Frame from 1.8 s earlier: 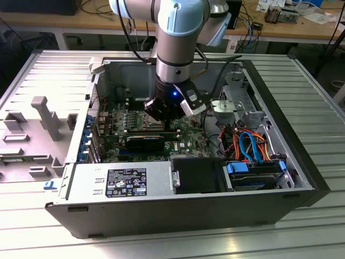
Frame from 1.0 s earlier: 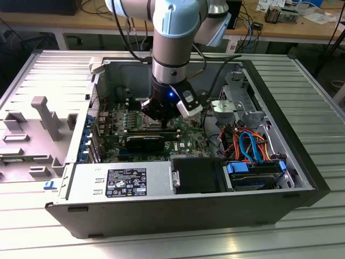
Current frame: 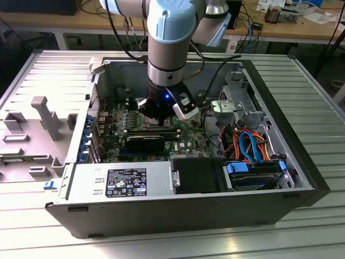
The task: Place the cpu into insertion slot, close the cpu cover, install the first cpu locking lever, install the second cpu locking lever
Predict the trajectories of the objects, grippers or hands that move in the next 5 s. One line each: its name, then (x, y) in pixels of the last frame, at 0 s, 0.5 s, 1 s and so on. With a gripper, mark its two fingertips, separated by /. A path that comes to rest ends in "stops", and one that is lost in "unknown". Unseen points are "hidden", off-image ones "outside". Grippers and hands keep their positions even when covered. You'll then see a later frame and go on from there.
metal cpu locking lever: (160, 122) (159, 122) (158, 123) (156, 124) (155, 125) (154, 126) stops
gripper: (161, 123)/(161, 123) (160, 121)/(159, 121) (158, 122)/(158, 122) (154, 122)/(154, 122) (149, 123)/(149, 123) (145, 123)/(145, 123) (142, 124)/(142, 124) (140, 125)/(139, 125) stops

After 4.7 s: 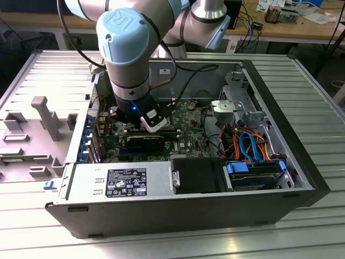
gripper: (139, 125)/(139, 125) (139, 126)/(139, 126) (140, 127)/(140, 127) (141, 127)/(140, 127) (141, 126)/(141, 126) (141, 125)/(141, 125) (141, 126)/(141, 126) (141, 126)/(141, 126) (142, 124)/(142, 124) (148, 123)/(148, 123) (151, 123)/(150, 123)

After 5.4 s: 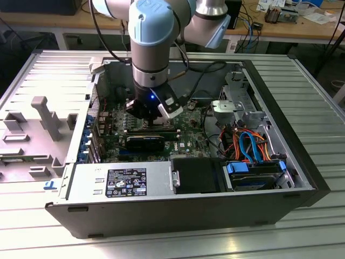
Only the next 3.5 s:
gripper: (151, 124)/(151, 124) (152, 123)/(152, 123) (154, 122)/(154, 122) (155, 120)/(155, 120) (155, 118)/(155, 118) (155, 115)/(155, 115) (155, 112)/(155, 112) (155, 110)/(155, 110)

